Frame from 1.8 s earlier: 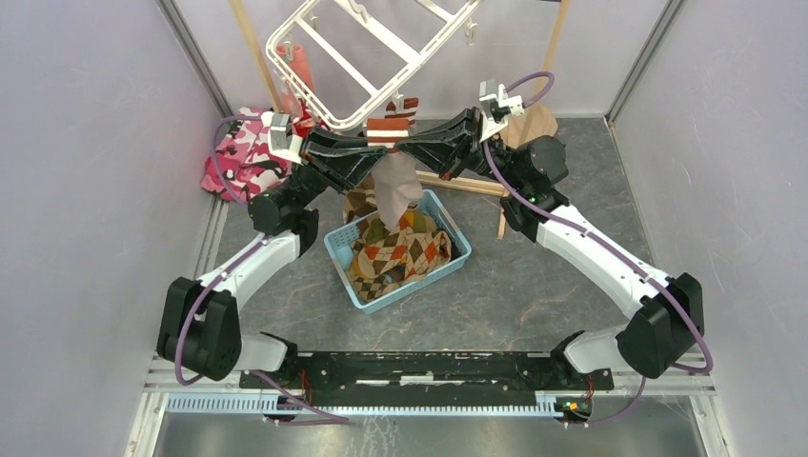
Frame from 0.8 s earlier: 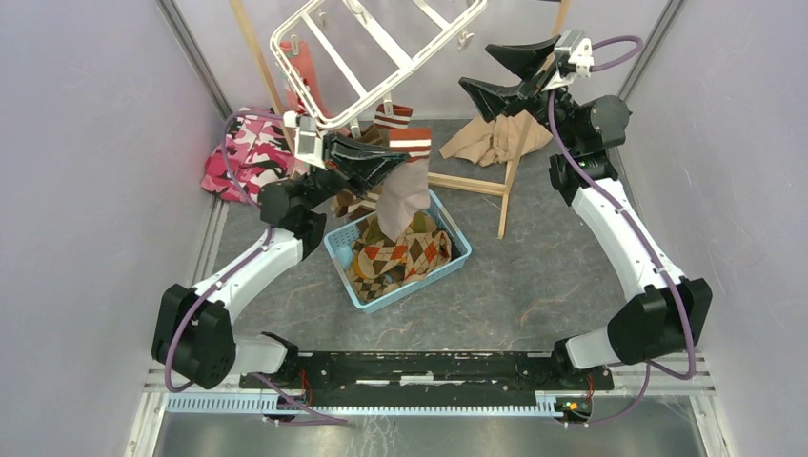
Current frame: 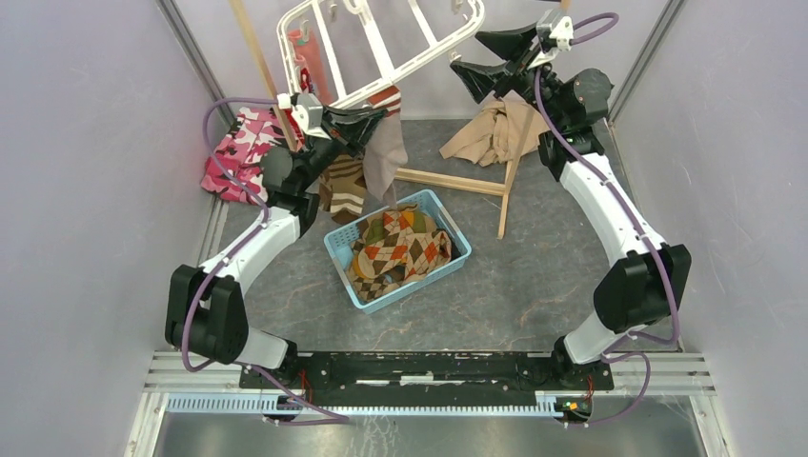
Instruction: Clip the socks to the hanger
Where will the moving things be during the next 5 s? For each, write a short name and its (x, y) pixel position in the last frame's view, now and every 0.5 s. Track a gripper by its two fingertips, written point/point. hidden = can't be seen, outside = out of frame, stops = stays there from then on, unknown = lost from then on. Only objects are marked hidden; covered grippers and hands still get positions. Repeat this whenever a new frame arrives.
grey sock with striped cuff: (384, 145) (371, 141) (367, 143) (369, 144) (367, 141) (369, 142) (370, 142) (371, 143) (384, 155) stops
robot's left gripper: (385, 107)/(385, 107) (374, 103)/(374, 103) (372, 103)/(372, 103) (371, 102)/(371, 102) (367, 98)/(367, 98) (366, 98)/(366, 98) (365, 97)/(365, 97) (377, 106)/(377, 106) (400, 122)/(400, 122) (399, 127)/(399, 127) (404, 119)/(404, 119)
robot's right gripper: (454, 62)/(478, 34) (436, 83)/(452, 53) (422, 103)/(436, 69) (413, 90)/(428, 56) (414, 88)/(427, 57) (414, 81)/(424, 56) (414, 73)/(419, 61) (409, 74)/(412, 66) (406, 76)/(409, 69) stops

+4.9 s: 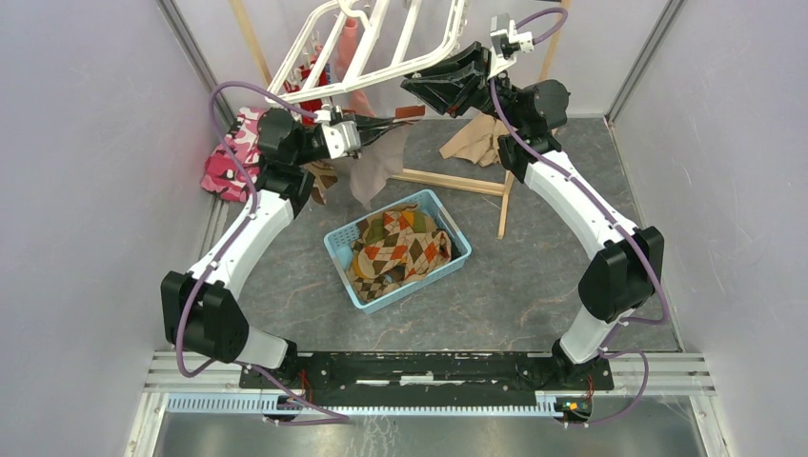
grey sock with striped cuff: (380, 158) (382, 152) (384, 149) (391, 151) (397, 151) (398, 145) (398, 142) (398, 143) (400, 143) (404, 143) (420, 144)
robot's left gripper: (403, 120)/(403, 120) (406, 112)/(406, 112) (408, 109)/(408, 109) (408, 116)/(408, 116) (413, 125)/(413, 125) (412, 113)/(412, 113) (412, 105)/(412, 105) (413, 110)/(413, 110) (419, 109)/(419, 109) (418, 105)/(418, 105) (413, 100)/(419, 112)

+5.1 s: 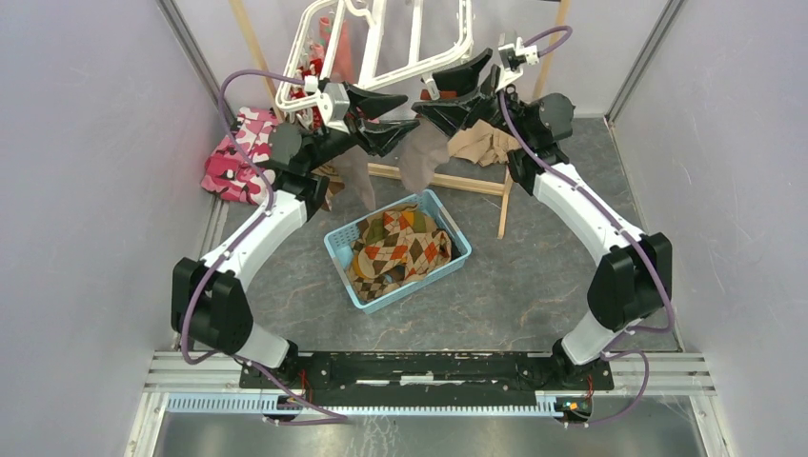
grey sock with striped cuff: (424, 144) (448, 136) (451, 120) (451, 126) (449, 121) (447, 122) (418, 128) (379, 136) (345, 143) (319, 148) (314, 149)
robot's left gripper: (408, 97)/(419, 120) (391, 96)/(411, 129) (337, 84)/(370, 105) (301, 116)/(337, 119) (322, 131)/(331, 130) (335, 127)/(336, 126) (304, 105)/(307, 103) (282, 78)/(285, 74) (276, 63)/(279, 60) (283, 51)/(285, 48) (277, 55)/(282, 48)
robot's right gripper: (414, 104)/(423, 78) (434, 114)/(452, 82) (436, 119)/(457, 92) (436, 115)/(455, 93) (437, 112)/(453, 95) (437, 112)/(452, 96) (440, 119)/(461, 96) (451, 155)/(471, 125) (454, 154)/(476, 125) (463, 107)/(494, 86) (464, 98)/(495, 73)

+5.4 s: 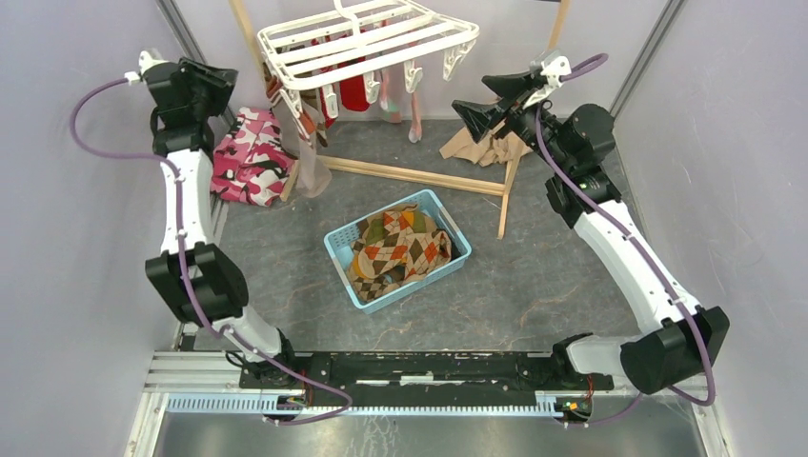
grey sock with striped cuff: (309, 149) (348, 161) (373, 157) (393, 154) (388, 155) (356, 154) (311, 151) (293, 135) (273, 126) (270, 126) (268, 120)
white clip hanger: (366, 49) (371, 43) (367, 40) (369, 40) (367, 40) (363, 43) (361, 48) (347, 44) (340, 44) (334, 44) (329, 43)
robot's left gripper: (232, 84)/(237, 71) (243, 91)/(251, 80) (263, 95)/(274, 86) (312, 109)/(322, 109) (344, 112)/(354, 111) (315, 93)/(327, 85) (276, 69)/(284, 58) (279, 48)/(285, 37) (270, 50)/(275, 38) (212, 81)/(218, 63) (220, 97)/(232, 84)
robot's right gripper: (457, 100)/(485, 77) (457, 51)/(488, 29) (463, 34)/(465, 32) (440, 53)/(441, 52) (408, 68)/(410, 66) (398, 99)/(407, 85) (443, 114)/(466, 88) (451, 98)/(486, 70) (428, 76)/(451, 56) (419, 74)/(428, 65) (404, 84)/(410, 77)

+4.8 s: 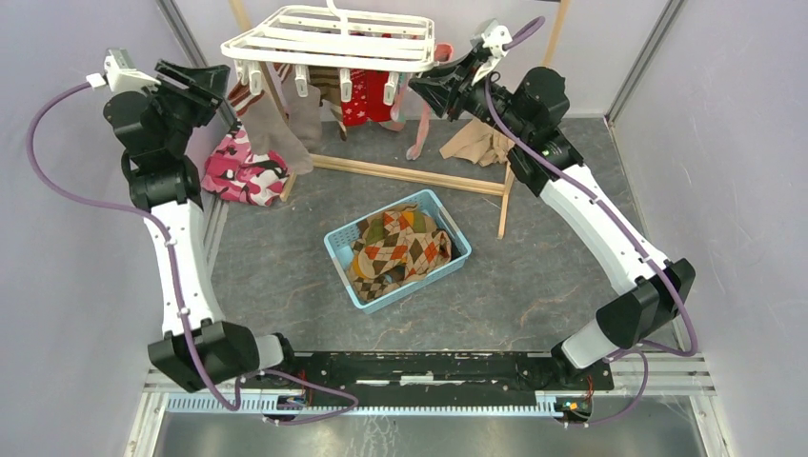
grey sock with striped cuff: (268, 126) (268, 114) (263, 103) (259, 92) (264, 99) (262, 100) (254, 82) (252, 78) (252, 88) (249, 111) (256, 123)
white clip hanger: (331, 44) (327, 42) (317, 43) (316, 43) (330, 44) (325, 42) (306, 36) (313, 43) (318, 45) (321, 45) (329, 46)
robot's left gripper: (217, 82)/(227, 67) (197, 117)/(214, 102) (265, 154)/(282, 147) (282, 133)/(294, 126) (280, 108)/(288, 102) (255, 92)/(260, 85) (259, 88)/(263, 80) (259, 89)/(263, 80) (269, 111)/(274, 98) (289, 153)/(300, 144) (323, 201)/(337, 197)
robot's right gripper: (411, 80)/(418, 72) (393, 92)/(399, 84) (361, 95)/(366, 87) (350, 99)/(358, 86) (384, 125)/(403, 95) (434, 82)/(456, 62) (375, 82)/(388, 70) (342, 102)/(355, 85) (361, 105)/(380, 81) (398, 132)/(423, 101) (427, 207)/(453, 175)

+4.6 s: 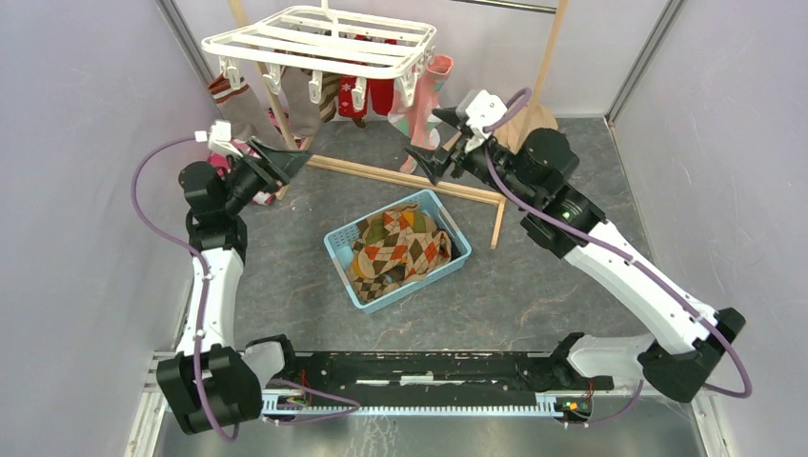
grey sock with striped cuff: (247, 116) (259, 125) (272, 133) (292, 136) stops
white clip hanger: (322, 45) (331, 46) (340, 47) (346, 47) stops
argyle sock: (401, 251) (401, 251) (401, 251) (401, 251) (401, 251) (401, 251) (402, 249) (403, 237) (403, 233) (402, 235) (399, 240)
robot's left gripper: (299, 160)/(311, 153) (326, 206)/(339, 201) (327, 193)/(340, 190) (325, 187)/(338, 182) (321, 183)/(335, 178) (322, 191)/(336, 187) (340, 207)/(352, 210) (386, 231)/(397, 239) (386, 218)/(395, 232) (391, 220)/(385, 212) (397, 218)/(389, 207)
robot's right gripper: (407, 143)/(434, 110) (429, 216)/(454, 186) (430, 244)/(453, 223) (436, 245)/(458, 227) (439, 242)/(458, 227) (440, 241)/(454, 230) (444, 234)/(444, 234) (439, 174)/(439, 174) (431, 179)/(431, 179) (427, 190)/(427, 190) (412, 199)/(412, 199)

